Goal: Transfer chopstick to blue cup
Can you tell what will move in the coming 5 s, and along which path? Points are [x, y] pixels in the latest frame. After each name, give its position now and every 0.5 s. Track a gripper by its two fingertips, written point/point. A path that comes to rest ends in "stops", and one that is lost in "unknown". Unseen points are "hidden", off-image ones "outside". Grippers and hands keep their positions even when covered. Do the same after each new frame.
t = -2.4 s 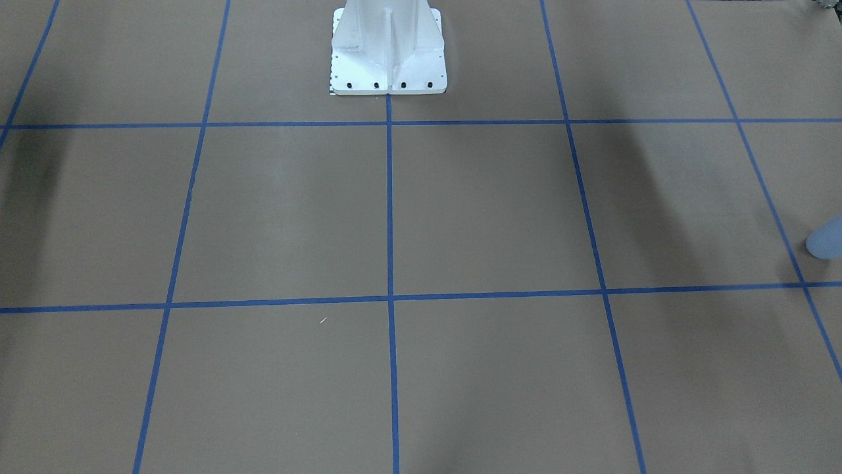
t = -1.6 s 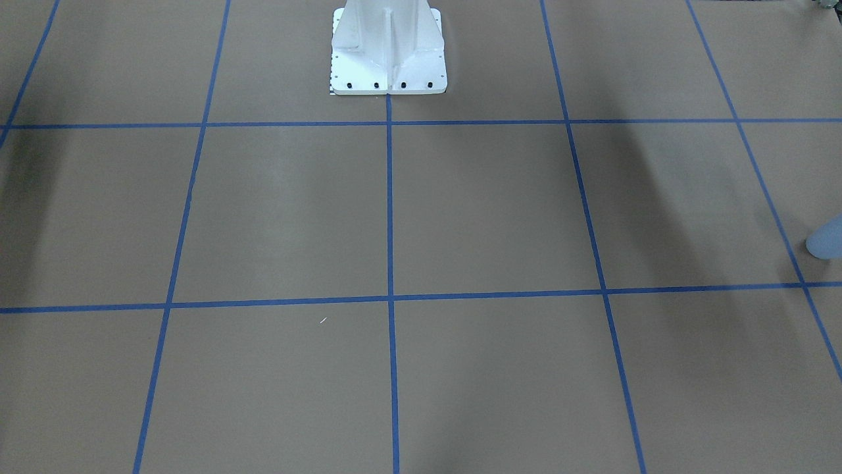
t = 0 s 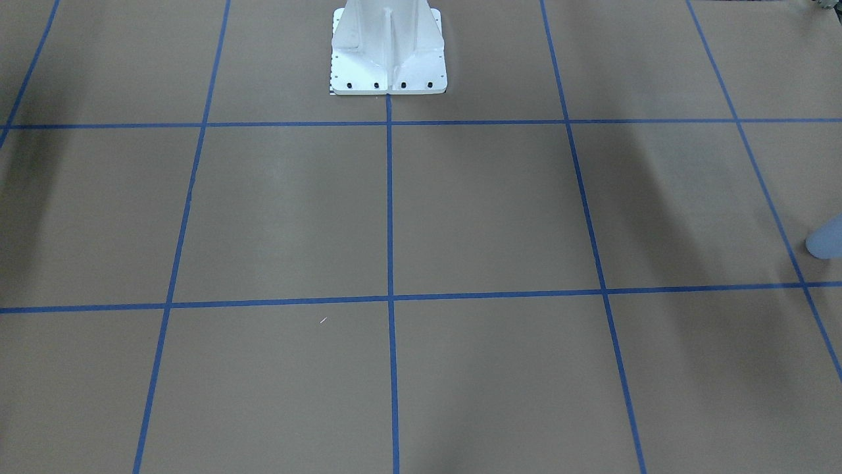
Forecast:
blue cup: [831, 238] [831, 238] [831, 238] [831, 238] [831, 238] [819, 235] [795, 229] [770, 223] [596, 225] [454, 230] [432, 236]
robot's left gripper: outside outside outside outside outside outside outside [799, 223]/[797, 223] [602, 215]/[599, 216] [461, 225]/[459, 225] [416, 242]/[414, 242]

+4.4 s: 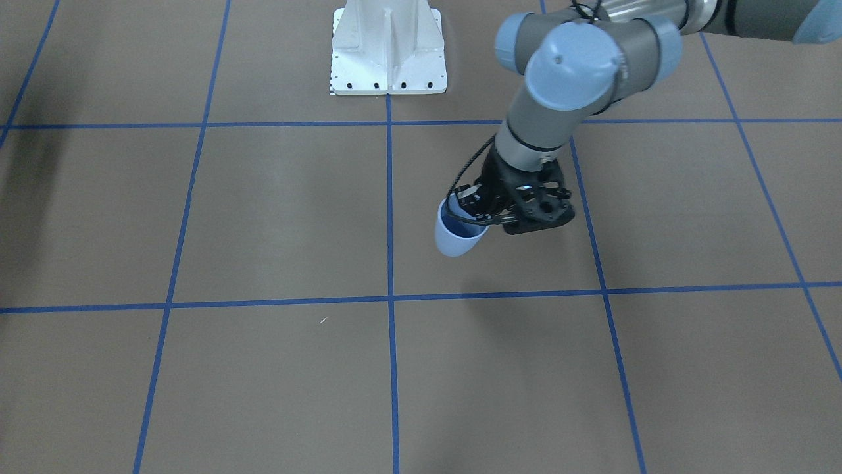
blue cup: [459, 228] [438, 235] [416, 241] [394, 248] stops
robot's left gripper: [484, 219]/[482, 220] [420, 238]/[418, 239] [419, 245]/[416, 245] [417, 242]/[414, 243] [416, 239]/[405, 240] [445, 216]/[395, 220] [553, 191]/[498, 191] [707, 206]/[647, 200] [757, 214]/[696, 207] stops

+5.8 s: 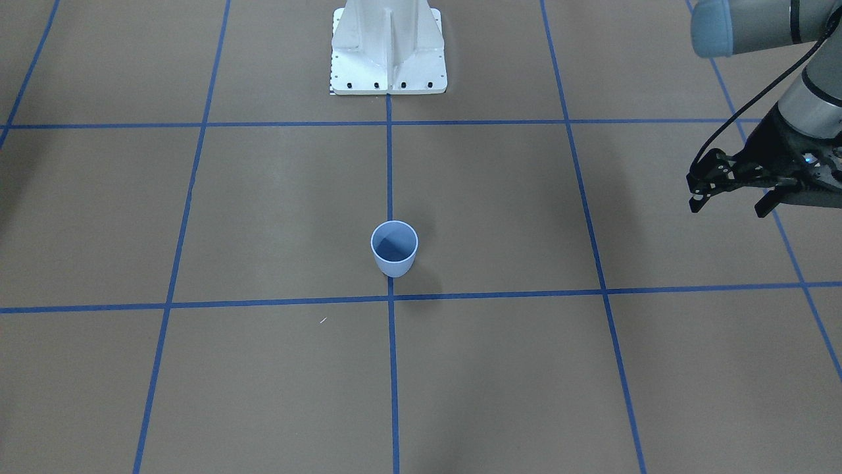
pink chopstick: hidden hidden hidden hidden [27, 254] [204, 231] [264, 229] [314, 229] [364, 229] [378, 234] [385, 240]
robot's left gripper: [754, 214]/[693, 208] [754, 214]/[692, 209] [765, 216]/[703, 210] [838, 222]/[771, 213] outside/[791, 216] outside/[785, 227] stops
robot's right gripper: outside outside outside outside outside [163, 236]/[156, 236] [304, 221]/[297, 221] [371, 233]/[364, 233] [357, 235]/[351, 235] [366, 233]/[360, 233] [370, 244]/[364, 244]

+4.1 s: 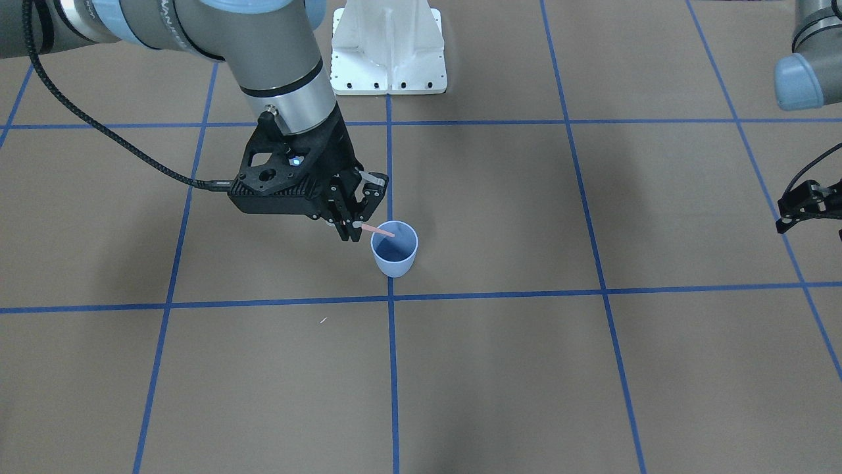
pink chopstick: [374, 229] [380, 235] [385, 241] [380, 251] stops
robot's left gripper: [840, 239]/[781, 230] [840, 239]/[781, 230] [840, 239]/[780, 230] [839, 239]/[780, 230] [840, 239]/[780, 230] [839, 239]/[780, 230] [840, 238]/[782, 229] outside/[794, 225] outside/[831, 228] outside outside
robot's right gripper: [358, 235]/[352, 235] [367, 234]/[360, 234] [371, 245]/[365, 245] [383, 238]/[350, 238] [283, 222]/[222, 220] [99, 234]/[33, 234] outside outside outside outside outside

